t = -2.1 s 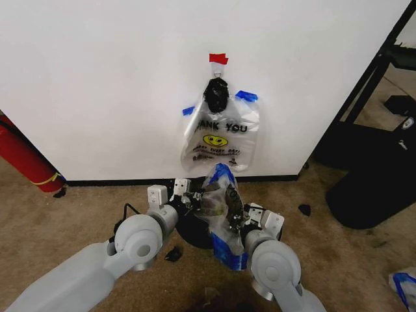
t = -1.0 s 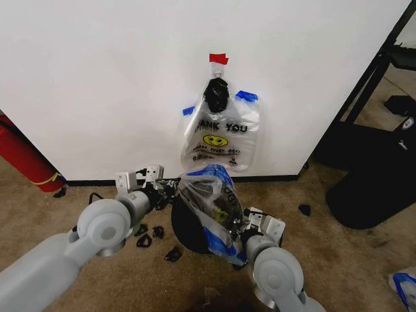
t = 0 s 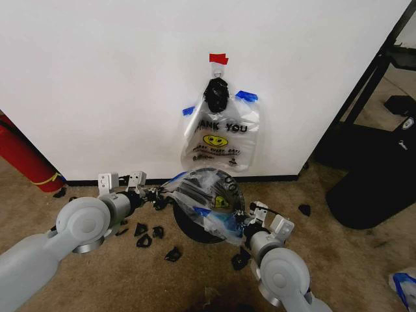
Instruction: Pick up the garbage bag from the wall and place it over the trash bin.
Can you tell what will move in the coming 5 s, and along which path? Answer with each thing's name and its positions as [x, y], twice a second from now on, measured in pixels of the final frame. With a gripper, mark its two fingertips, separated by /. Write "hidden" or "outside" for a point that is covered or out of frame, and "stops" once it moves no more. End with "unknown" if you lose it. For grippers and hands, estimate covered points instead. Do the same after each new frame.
black round trash bin: [209, 206] [213, 201] [215, 201] [216, 203] [215, 203] [214, 202] [216, 200] [217, 199] [219, 199] stops
robot's left gripper: [162, 189]/[162, 189] [158, 194]/[163, 194] [154, 176]/[174, 179] [199, 196]/[225, 209] [210, 205]/[230, 215] [215, 212]/[221, 216] [216, 219]/[216, 219] [212, 240]/[213, 240] [207, 239]/[207, 239] [201, 239]/[201, 239] [191, 249]/[199, 252]
robot's right gripper: [235, 207]/[235, 207] [239, 205]/[239, 205] [242, 204]/[241, 204] [242, 206]/[242, 206] [241, 206]/[240, 206] [240, 205]/[240, 205] [240, 205]/[240, 205] [248, 202]/[248, 202] stops

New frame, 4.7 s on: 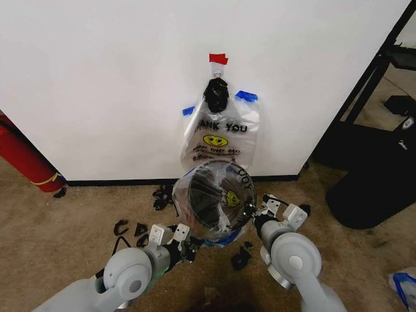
clear plastic bag with blue tape: [215, 202] [218, 205] [219, 207] [216, 208] [217, 210] [221, 211] [222, 212] [221, 212] [220, 211] [221, 212] [225, 213]
black round trash bin: [220, 198] [223, 200] [223, 202] [219, 203] [219, 205] [222, 207] [222, 207] [221, 206] [220, 205] [221, 206] [225, 207]
robot's left gripper: [201, 242]/[201, 243] [185, 248]/[198, 254] [183, 232]/[200, 240] [193, 222]/[196, 223] [210, 203]/[210, 203] [213, 206]/[213, 206] [226, 204]/[226, 204] [223, 201]/[223, 201] [219, 205]/[219, 205] [218, 205]/[218, 206] [225, 187]/[225, 187]

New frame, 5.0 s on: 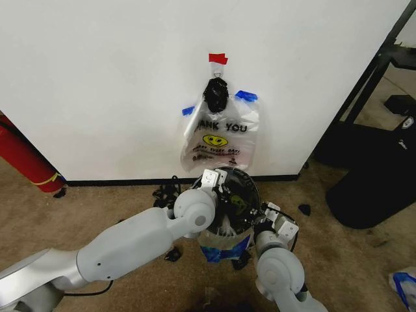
clear plastic bag with blue tape: [225, 213] [224, 212] [223, 212] [223, 212] [219, 214] stops
black round trash bin: [225, 207] [224, 206] [223, 206] [223, 206] [222, 208] stops
robot's left gripper: [225, 187]/[225, 187] [225, 189]/[225, 189] [219, 193]/[219, 193] [219, 195]/[219, 195] [216, 198]/[216, 198] [218, 200]/[219, 200] [215, 202]/[215, 202] [217, 201]/[217, 201] [222, 212]/[222, 212] [223, 210]/[223, 210] [229, 200]/[229, 200]
robot's right gripper: [252, 205]/[252, 205] [251, 205]/[251, 205] [250, 205]/[250, 205] [250, 205]/[250, 205] [249, 206]/[249, 206] [247, 206]/[247, 206] stops

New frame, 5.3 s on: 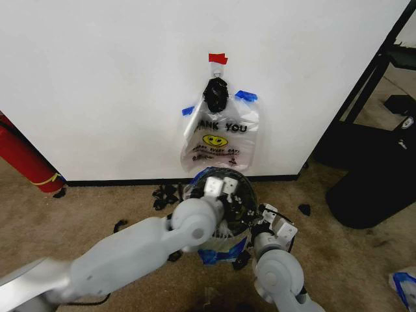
clear plastic bag with blue tape: [221, 214] [228, 207] [234, 196] [235, 194] [233, 194] [228, 198] [225, 202] [228, 203] [225, 212] [220, 224] [218, 230]
black round trash bin: [222, 209] [229, 201] [236, 192] [235, 190] [234, 190] [230, 196] [228, 200] [230, 200] [227, 208] [221, 219] [219, 225]
robot's left gripper: [239, 196]/[239, 196] [203, 176]/[214, 178] [190, 210]/[211, 210] [201, 227]/[221, 230] [204, 224]/[211, 224] [204, 223]/[204, 223] [204, 227]/[204, 227] [191, 227]/[204, 229] [177, 219]/[204, 224] [137, 196]/[169, 194] [111, 192]/[145, 188]
robot's right gripper: [248, 207]/[248, 207] [255, 204]/[255, 204] [261, 196]/[261, 196] [259, 196]/[259, 196] [259, 195]/[259, 195] [255, 201]/[255, 201] [253, 207]/[253, 207] [256, 206]/[256, 206] [253, 209]/[253, 209] [247, 216]/[247, 216] [246, 219]/[246, 219]

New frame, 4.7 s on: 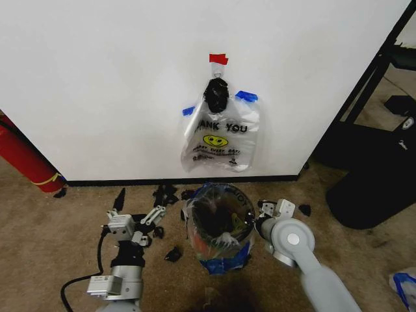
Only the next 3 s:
robot's left gripper: [124, 190]/[158, 187] [110, 192]/[145, 188] [113, 193]/[147, 189] [113, 193]/[147, 190] [108, 196]/[142, 192] [106, 199]/[142, 195] [113, 199]/[150, 194]
robot's right gripper: [246, 218]/[246, 218] [246, 220]/[242, 218] [252, 224]/[237, 217] [256, 224]/[235, 215] [287, 176]/[259, 177] [325, 200]/[290, 200] [340, 199]/[303, 197]

